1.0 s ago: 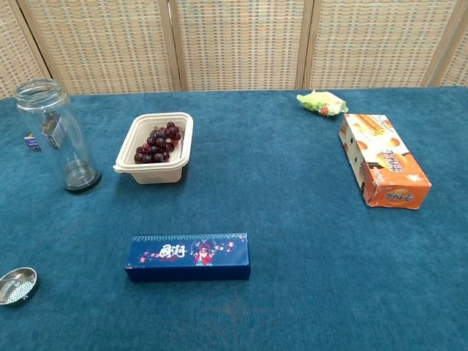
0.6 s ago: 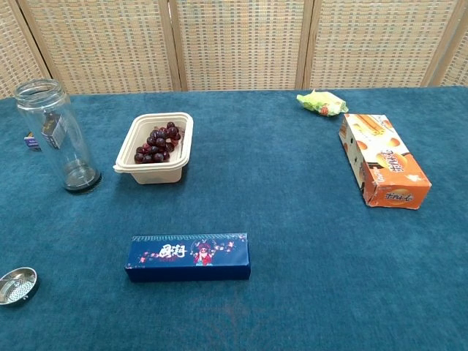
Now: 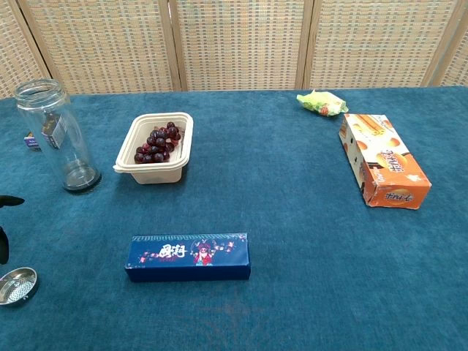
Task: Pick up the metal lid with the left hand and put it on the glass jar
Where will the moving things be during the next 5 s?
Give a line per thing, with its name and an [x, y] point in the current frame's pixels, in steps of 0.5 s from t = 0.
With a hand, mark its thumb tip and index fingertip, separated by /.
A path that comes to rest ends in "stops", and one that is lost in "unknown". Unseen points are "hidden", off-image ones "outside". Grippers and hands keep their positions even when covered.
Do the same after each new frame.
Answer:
round perforated metal lid: [17, 287] [17, 287] [17, 287] [15, 276] [9, 215] [6, 70] [20, 50] [30, 70] [37, 83] stops
left black robot hand: [0, 279]/[4, 263] [0, 289]/[12, 276] [0, 288]/[9, 279] [4, 272]/[9, 269] [0, 243]/[4, 241] outside [10, 34]/[15, 37] [24, 56]/[29, 59] [33, 73]/[38, 75] [30, 75]/[36, 67] [26, 74]/[38, 25]

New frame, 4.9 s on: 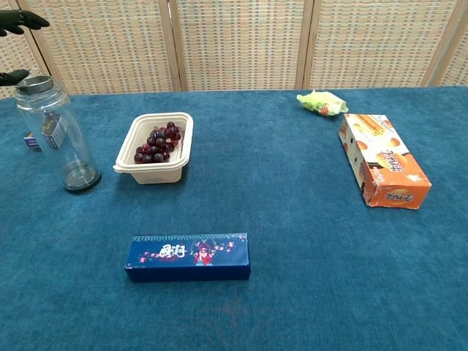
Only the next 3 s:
round perforated metal lid: [34, 85] [38, 91] stops
left black robot hand: [28, 72]/[40, 27] [19, 82]/[30, 19] [4, 96]/[24, 65] [0, 105]/[28, 84] [0, 110]/[26, 91] [0, 118]/[28, 102] [0, 80]/[24, 32]

